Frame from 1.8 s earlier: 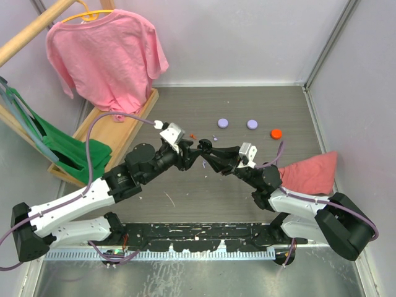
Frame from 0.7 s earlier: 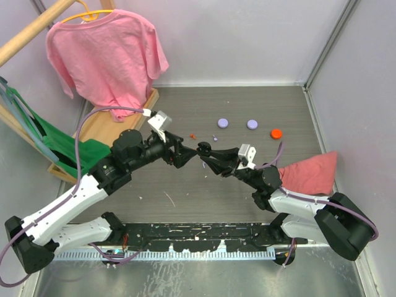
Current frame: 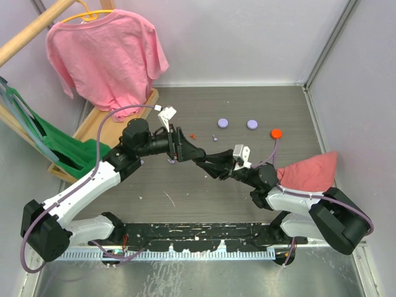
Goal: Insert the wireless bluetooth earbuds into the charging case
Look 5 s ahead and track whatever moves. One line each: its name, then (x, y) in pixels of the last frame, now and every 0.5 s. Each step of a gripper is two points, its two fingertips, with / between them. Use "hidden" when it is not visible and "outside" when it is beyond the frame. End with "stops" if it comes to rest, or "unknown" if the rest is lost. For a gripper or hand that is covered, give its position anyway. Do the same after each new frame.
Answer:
black charging case: (200, 155) (199, 157) (199, 161) (218, 163) (238, 166) (258, 168) stops
robot's left gripper: (196, 149)/(204, 153) (201, 150)/(205, 153) (190, 146)/(197, 151) (159, 155)/(177, 159) (147, 158)/(167, 160) (145, 157)/(166, 158) (144, 157)/(165, 158) (142, 155)/(163, 156) (143, 158)/(164, 159) (144, 158)/(165, 160) (147, 158)/(168, 160)
robot's right gripper: (197, 161)/(199, 156) (196, 161)/(198, 156) (198, 165)/(200, 160) (217, 167)/(220, 165) (250, 165)/(254, 167) (256, 167)/(264, 173) (248, 150)/(262, 154) (224, 135)/(238, 133) (218, 126)/(231, 124) (218, 124)/(228, 123) (218, 137)/(229, 135)

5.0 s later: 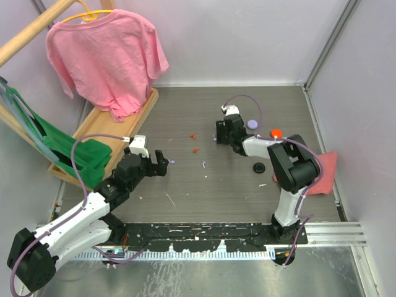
purple charging case: hidden (209, 142) (202, 152) (194, 155) (193, 157) (192, 158) (189, 158) (192, 162) stops
robot's left gripper: (147, 158)/(167, 160) (156, 153)/(175, 155) (169, 153)/(184, 152) (180, 157)/(190, 156) (188, 156)/(192, 155) (189, 156)/(192, 155) (187, 154)/(189, 156) (191, 160)/(192, 163) (192, 161)/(193, 165) (191, 162)/(192, 166) (186, 159)/(190, 171)
robot's right gripper: (218, 137)/(229, 135) (205, 144)/(216, 140) (195, 158)/(204, 150) (188, 160)/(196, 150) (186, 163)/(193, 152) (185, 165)/(193, 151) (195, 166)/(202, 149) (193, 173)/(194, 160) (191, 173)/(191, 164) stops

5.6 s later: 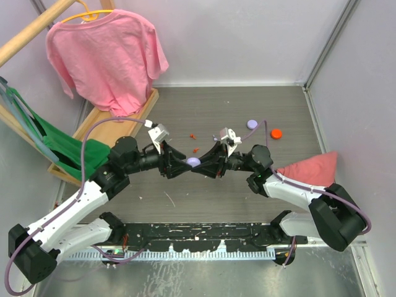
purple charging case: (194, 163) (193, 164) (195, 163) (197, 163) (198, 165) stops
robot's left gripper: (186, 156)/(191, 165) (183, 152)/(190, 160) (177, 148)/(189, 157) (153, 155)/(172, 158) (142, 158)/(161, 157) (138, 157)/(156, 155) (139, 160)/(155, 158) (143, 165)/(156, 162) (142, 163)/(151, 161) (144, 163)/(148, 162) (147, 164)/(150, 163)
robot's right gripper: (191, 169)/(191, 164) (192, 170)/(192, 165) (193, 171)/(193, 166) (197, 170)/(199, 165) (197, 173)/(199, 169) (196, 175)/(198, 170) stops

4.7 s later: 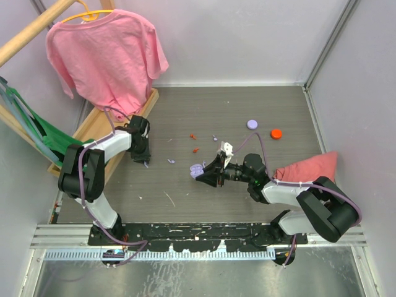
purple charging case: (197, 171) (197, 166) (198, 161) (198, 156) (198, 155) (199, 154) (200, 153) (199, 154) (199, 154) (199, 153) (201, 151)
purple earbud: (146, 164) hidden hidden hidden (187, 149) (195, 152) (196, 152) (196, 155) (197, 156) (197, 155) (199, 153)
robot's left gripper: (145, 163)/(148, 162) (151, 159)/(154, 159) (160, 149)/(163, 150) (173, 150)/(176, 152) (188, 148)/(190, 150) (195, 150)/(197, 153) (197, 151)/(198, 153) (196, 153)/(198, 156) (197, 157)/(201, 164) (189, 152)/(197, 164) (189, 146)/(203, 156)
robot's right gripper: (196, 178)/(197, 173) (196, 178)/(197, 173) (197, 168)/(199, 164) (196, 162)/(198, 157) (195, 162)/(197, 157) (195, 161)/(197, 155) (196, 160)/(198, 155) (196, 161)/(197, 155) (196, 161)/(198, 156) (197, 160)/(199, 155) (198, 158)/(200, 152)

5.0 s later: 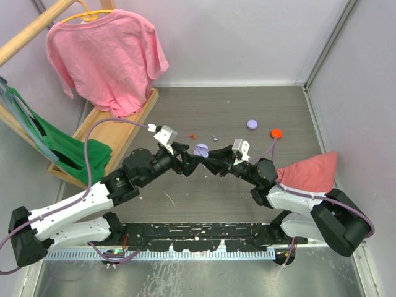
purple charging case: (201, 150) (204, 150) (205, 150) (207, 152) (208, 155) stops
purple earbud: (199, 153) (202, 153) (203, 153) (204, 154) (206, 157) stops
robot's left gripper: (190, 147)/(203, 156) (185, 146)/(199, 153) (181, 146)/(195, 153) (166, 153)/(183, 157) (165, 156)/(181, 160) (171, 155)/(185, 160) (169, 160)/(183, 164) (170, 165)/(182, 168) (171, 159)/(179, 161) stops
robot's right gripper: (198, 157)/(200, 152) (200, 157)/(202, 152) (200, 157)/(203, 152) (204, 159)/(207, 155) (206, 161)/(209, 157) stops

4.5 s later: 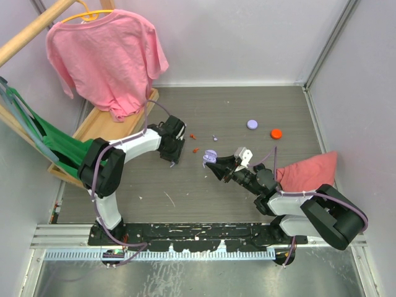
purple charging case: (210, 157) (210, 157) (210, 156) (209, 154) (206, 151) (203, 151) (200, 151) (198, 150) stops
purple earbud: (173, 164) (173, 164) (172, 163) (172, 159) (173, 154) hidden hidden hidden hidden hidden hidden
robot's left gripper: (171, 161)/(177, 162) (173, 161)/(176, 162) (172, 163)/(174, 164) (173, 153)/(176, 154) (174, 145)/(177, 145) (181, 143)/(183, 143) (192, 143)/(193, 144) (196, 145)/(198, 146) (194, 146)/(197, 146) stops
robot's right gripper: (207, 162)/(210, 158) (207, 162)/(210, 158) (207, 163)/(210, 159) (206, 161)/(210, 157) (202, 156)/(205, 151) (196, 155)/(199, 150) (193, 156)/(196, 151) stops

